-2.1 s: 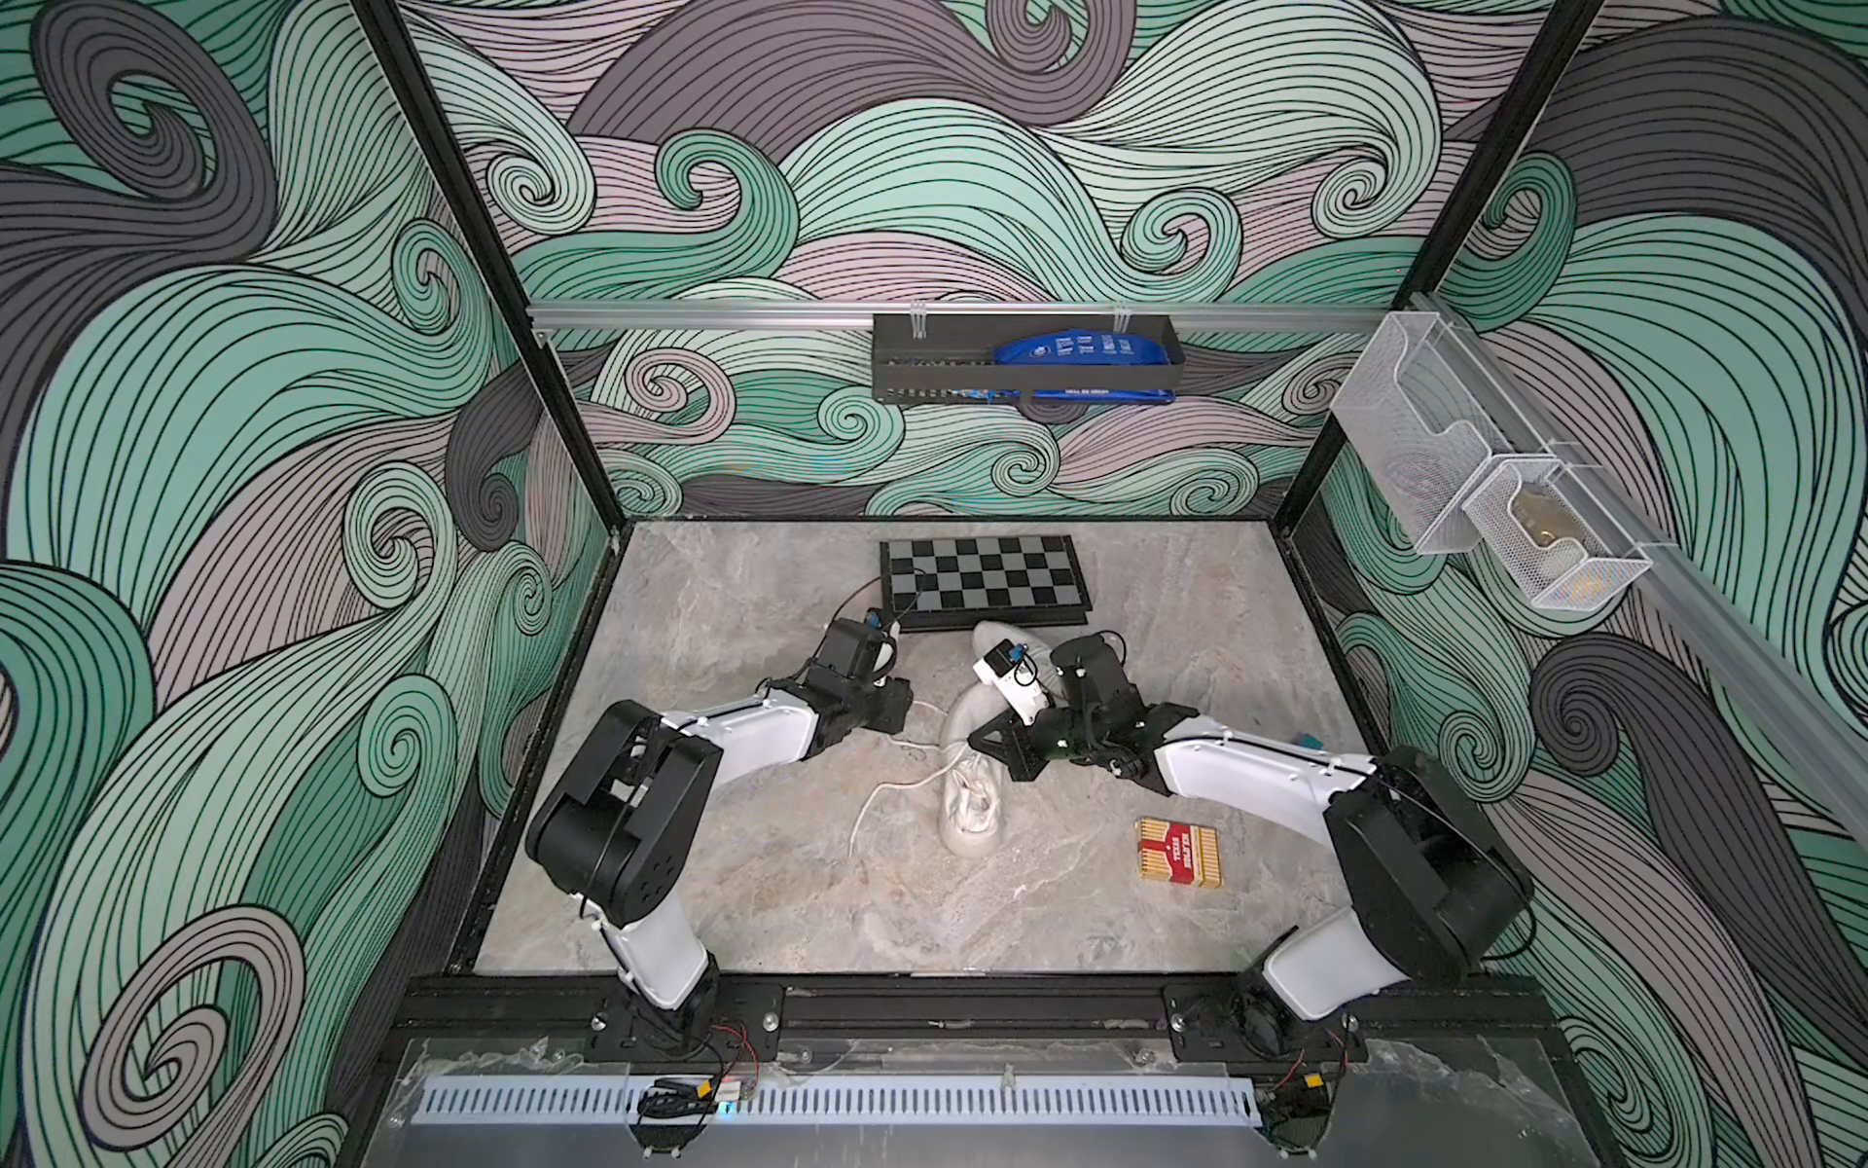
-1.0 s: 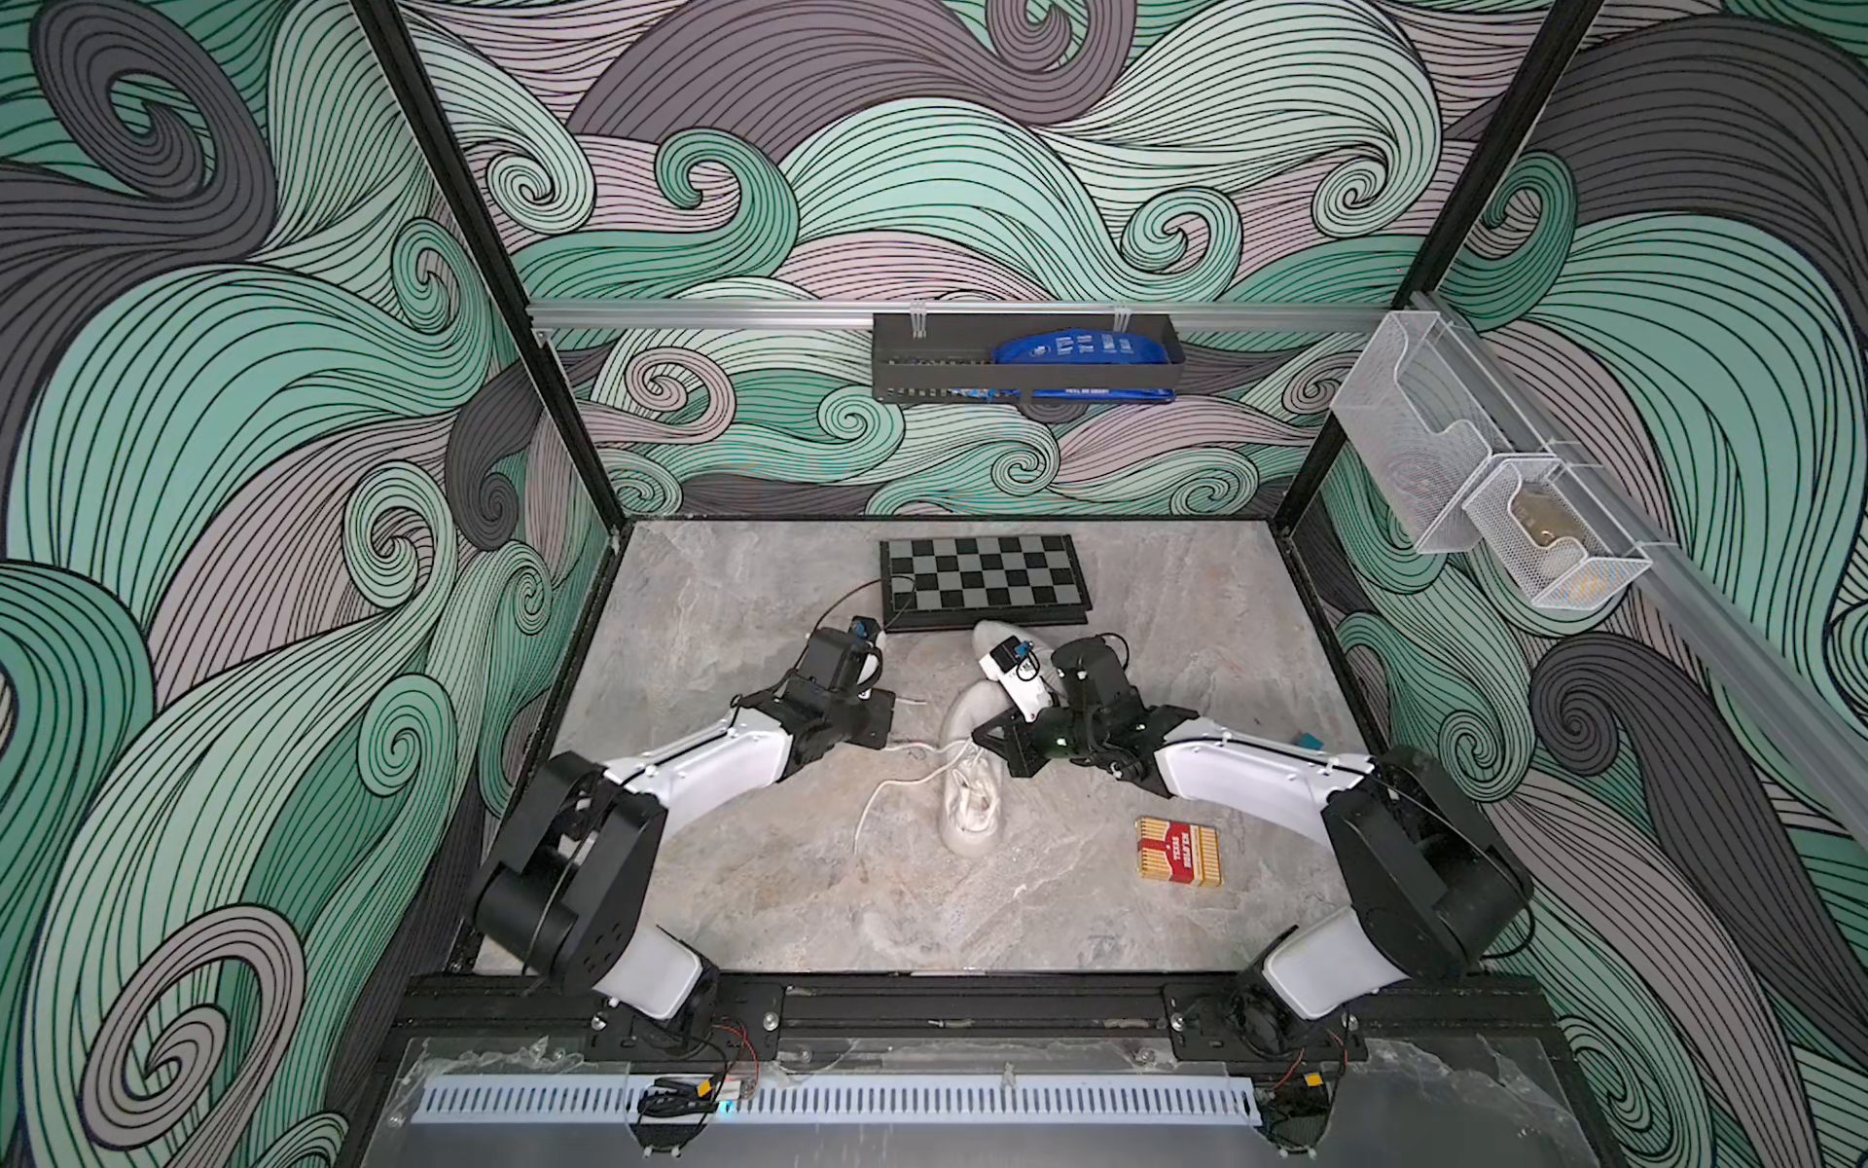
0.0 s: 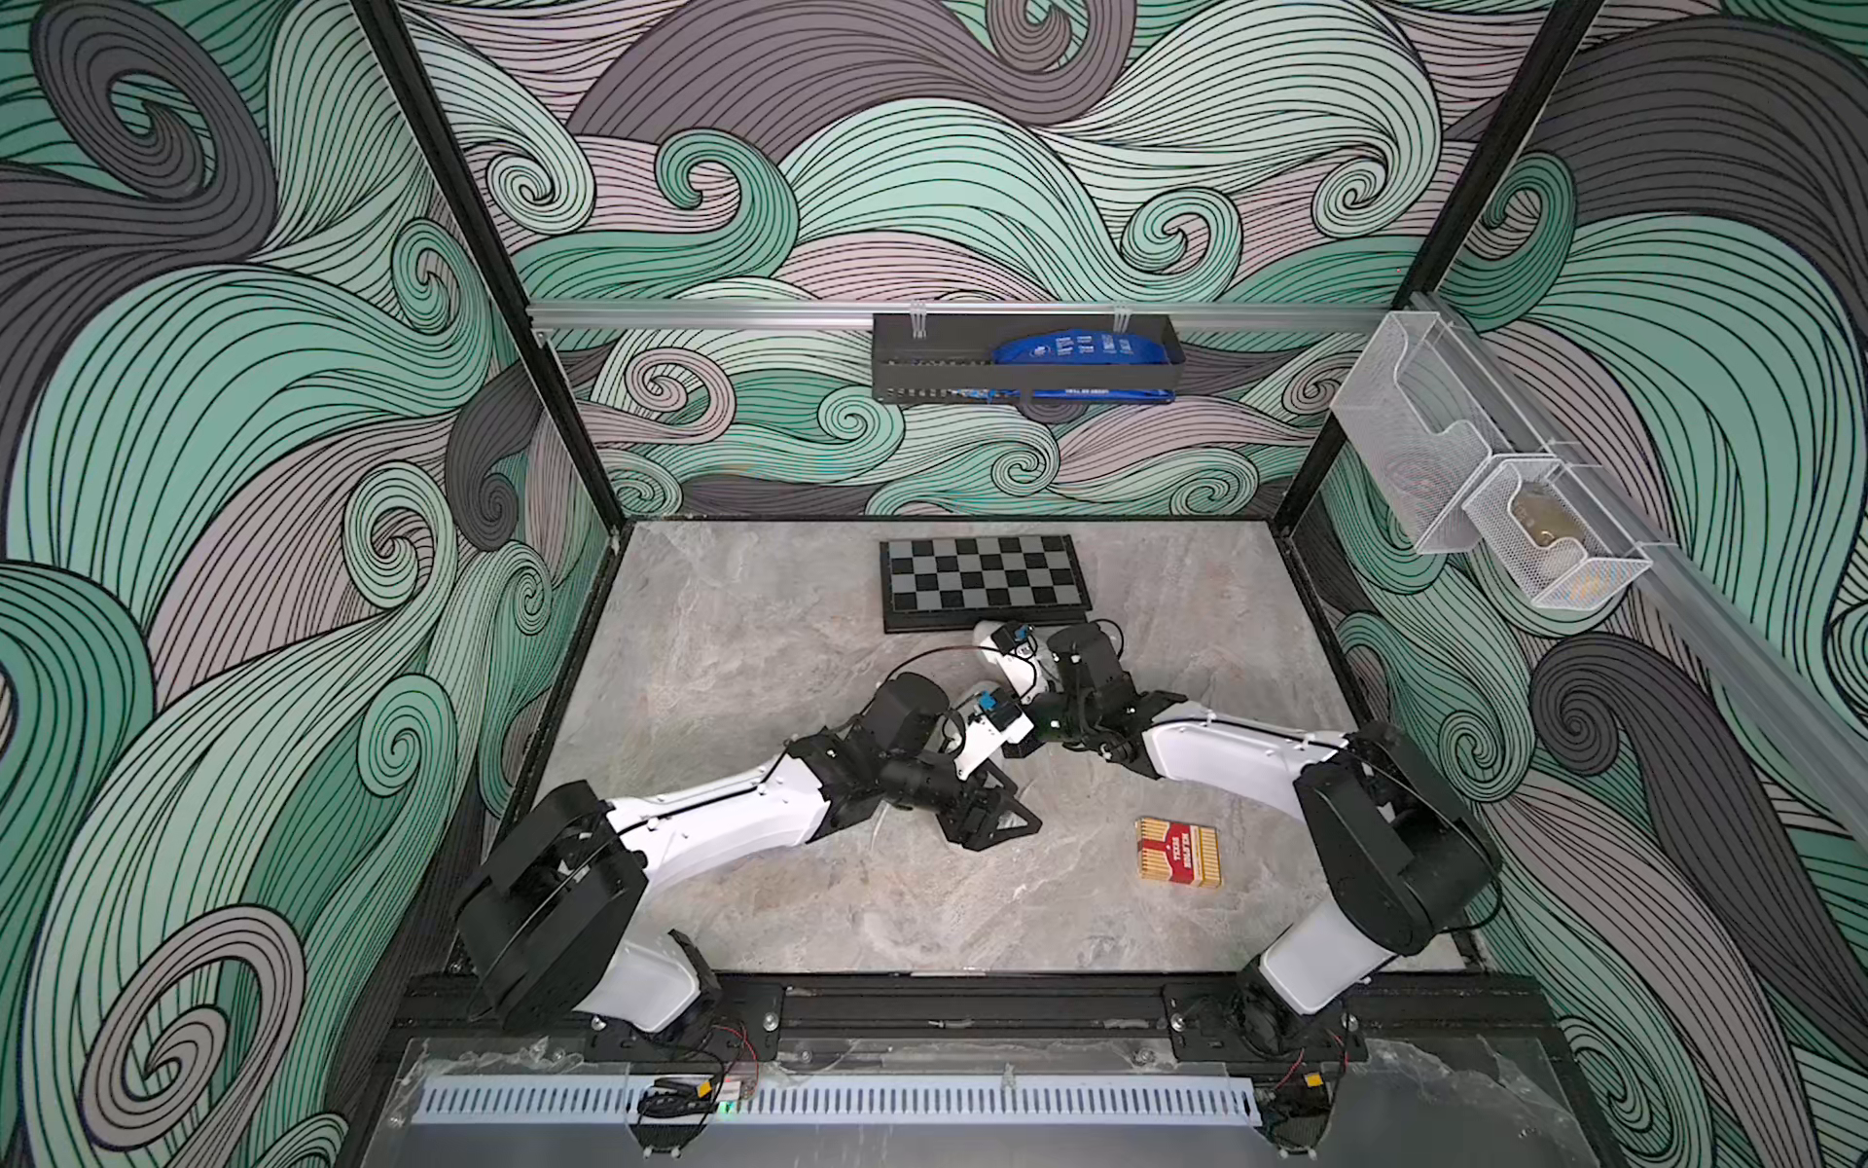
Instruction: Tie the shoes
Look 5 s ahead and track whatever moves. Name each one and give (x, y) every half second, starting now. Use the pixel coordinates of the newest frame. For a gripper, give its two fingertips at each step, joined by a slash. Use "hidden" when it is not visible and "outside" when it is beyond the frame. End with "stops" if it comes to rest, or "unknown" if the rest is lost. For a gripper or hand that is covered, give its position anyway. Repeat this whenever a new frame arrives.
robot's left gripper: (1014, 790)/(1036, 824) (950, 730)/(963, 737) (959, 736)/(970, 743) (966, 737)/(967, 738) (962, 735)/(970, 738) (967, 734)/(972, 736) (974, 742)/(975, 743) (973, 741)/(973, 741) (971, 740)/(972, 741) (971, 739)/(972, 739) (963, 754)/(964, 754)
robot's right gripper: (974, 718)/(974, 718) (970, 720)/(970, 720) (969, 720)/(969, 720) (969, 721)/(969, 721) (974, 722)/(975, 722) (974, 725)/(974, 725) (975, 723)/(975, 723) (998, 766)/(1009, 753) (987, 791)/(994, 780) (989, 789)/(992, 784) (997, 768)/(997, 768)

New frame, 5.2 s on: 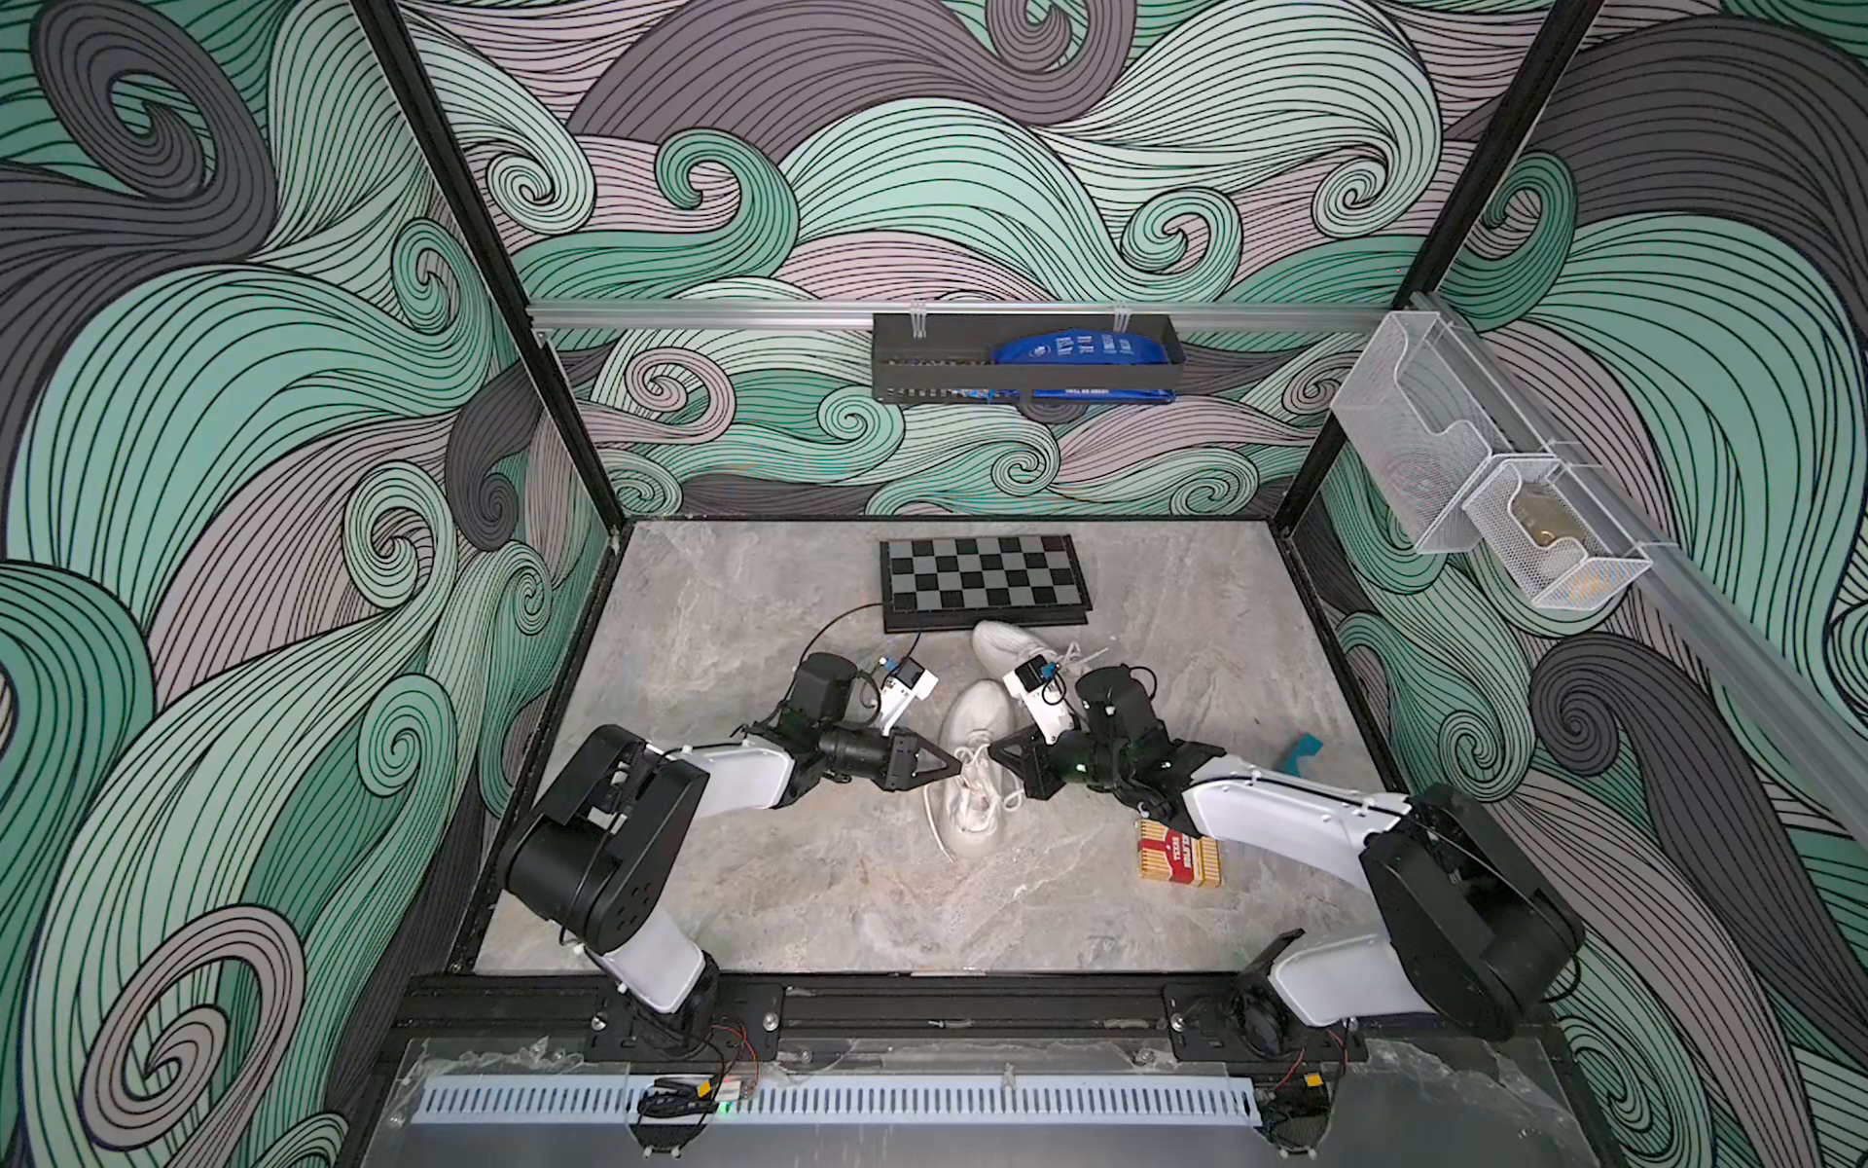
robot's left gripper: (958, 768)/(959, 769) (946, 760)/(961, 768) (938, 733)/(945, 734) (953, 760)/(956, 760) (958, 762)/(959, 762) (955, 761)/(957, 761) (956, 748)/(957, 749) (958, 754)/(959, 754) (963, 758)/(964, 758) (968, 764)/(969, 764) (969, 771)/(972, 771)

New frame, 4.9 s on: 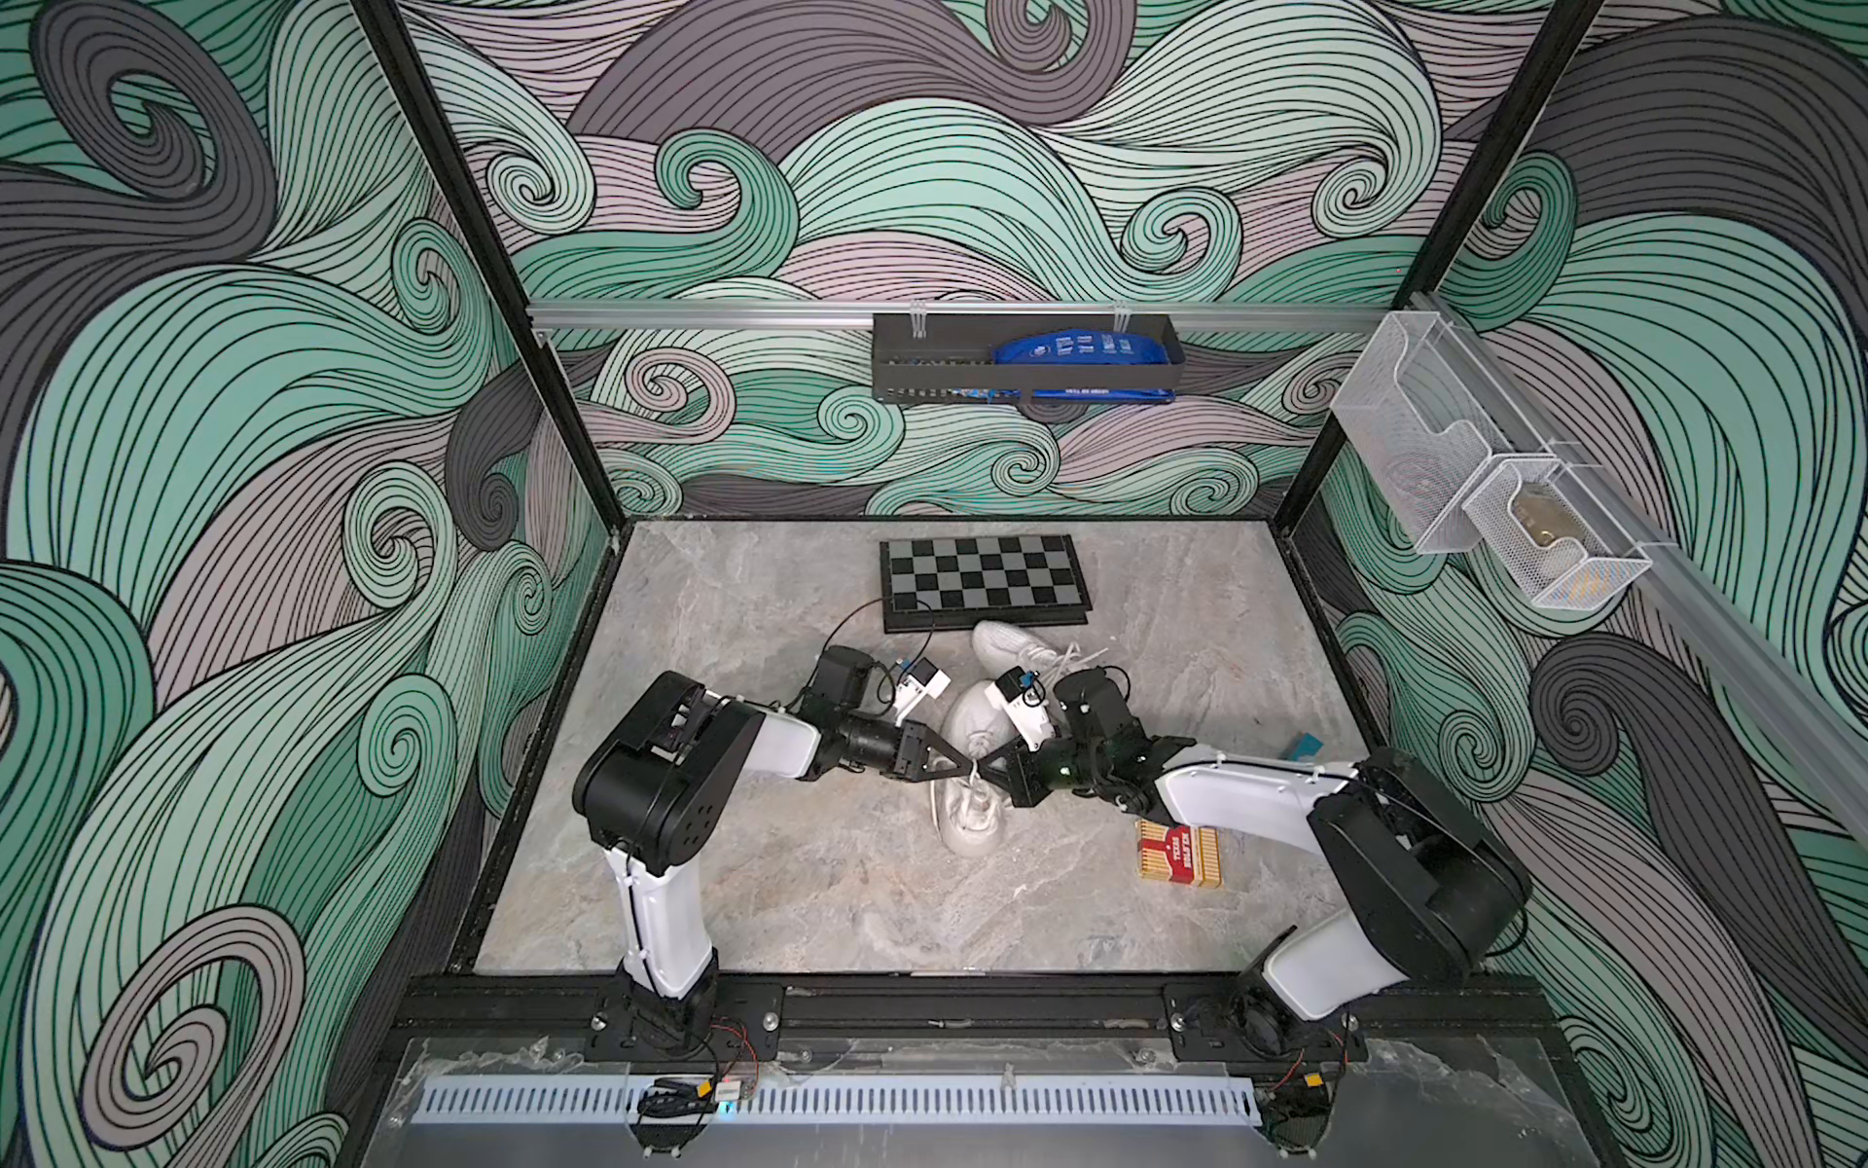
robot's right gripper: (976, 767)/(976, 767) (976, 769)/(976, 769) (984, 755)/(1004, 741) (954, 787)/(984, 766) (987, 761)/(1016, 744) (1004, 777)/(1023, 763) (996, 774)/(1001, 769) (992, 768)/(992, 767) (978, 774)/(979, 774) stops

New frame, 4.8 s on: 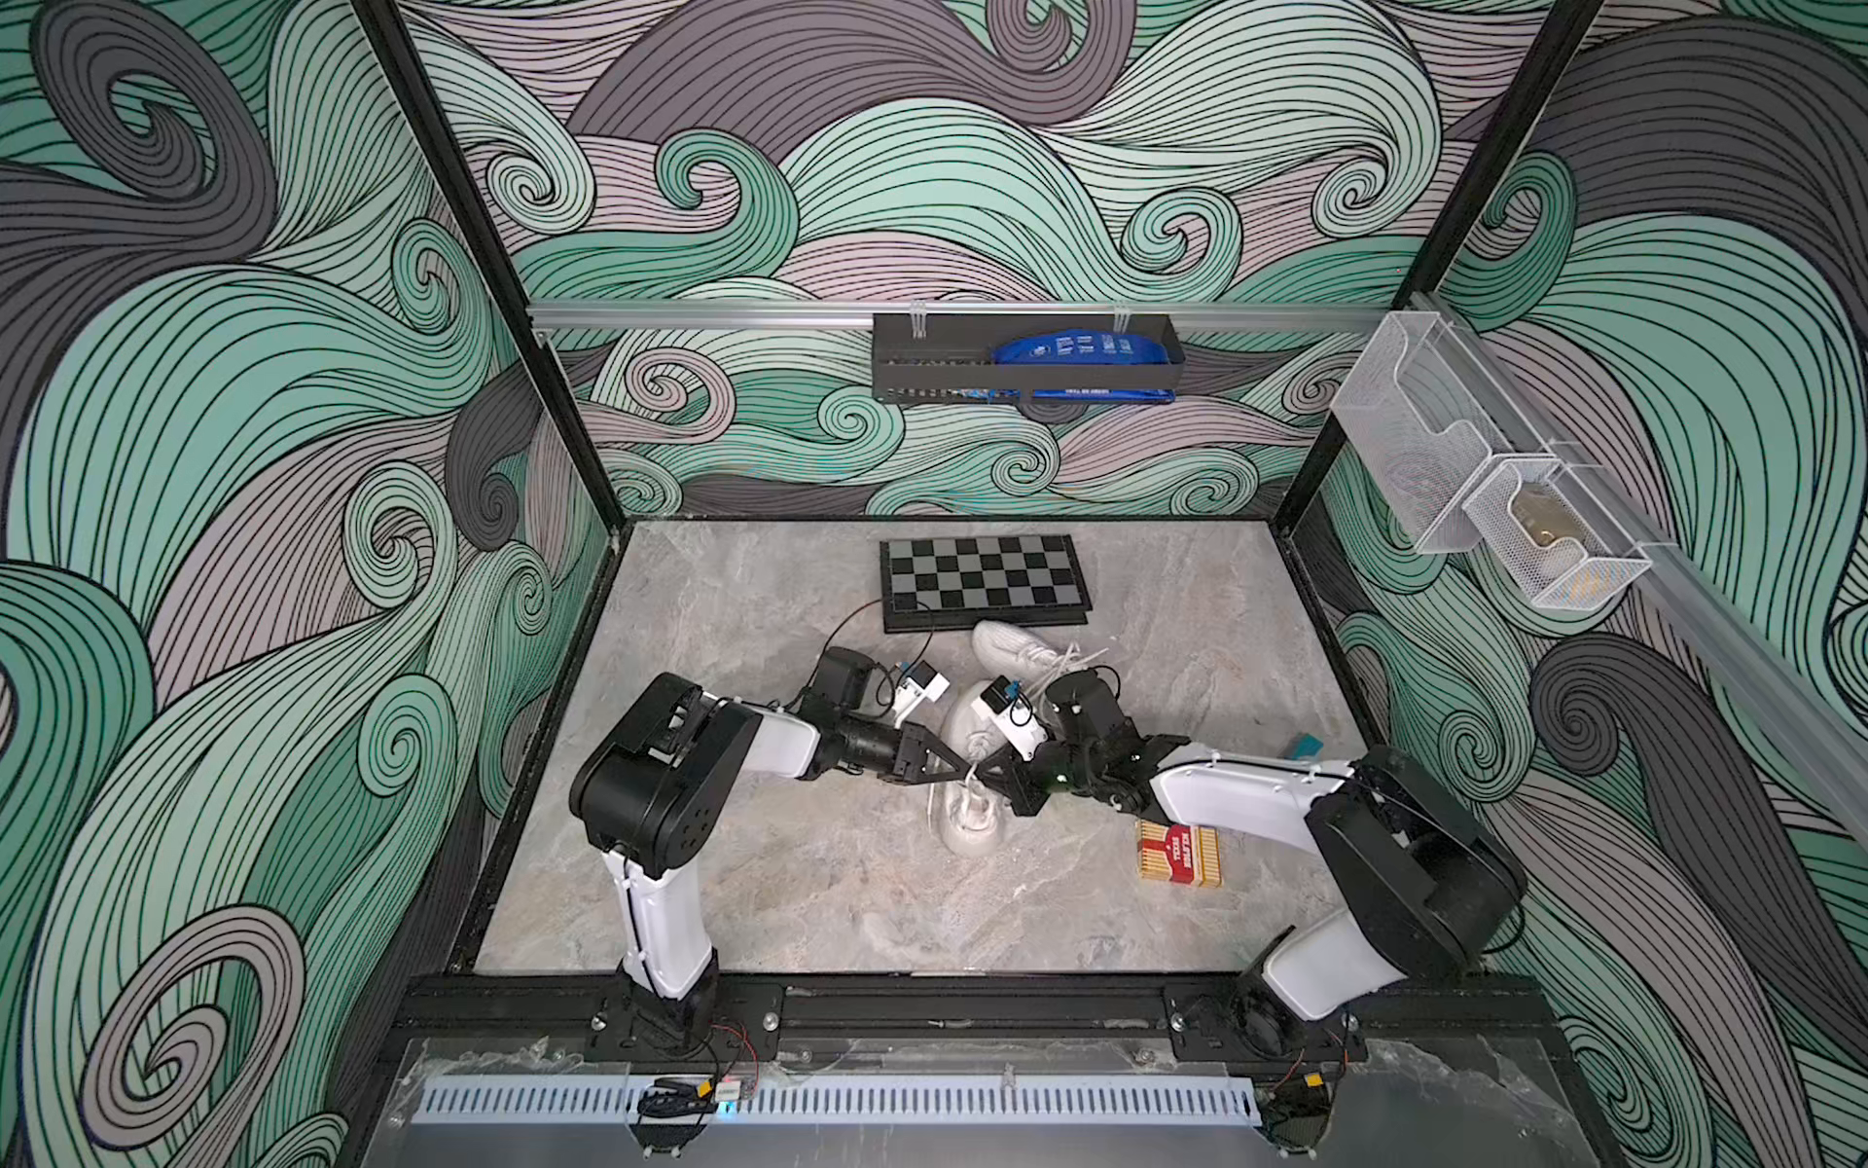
robot's left gripper: (966, 774)/(969, 774) (964, 778)/(970, 777) (968, 778)/(969, 777) (967, 776)/(968, 776) (968, 775)/(969, 774) (959, 763)/(960, 762) (922, 745)/(923, 745) (907, 756)/(908, 755) (880, 724)/(911, 718) (694, 657)/(757, 633) (682, 694)/(751, 683)
robot's right gripper: (974, 773)/(974, 773) (972, 774)/(972, 774) (973, 775)/(974, 774) (975, 771)/(1003, 748) (958, 793)/(986, 772) (984, 768)/(985, 768) (1011, 768)/(1011, 767) (1019, 769)/(1019, 769) (1008, 754)/(1044, 738) (1133, 640)/(1197, 645) (1205, 686)/(1278, 698)

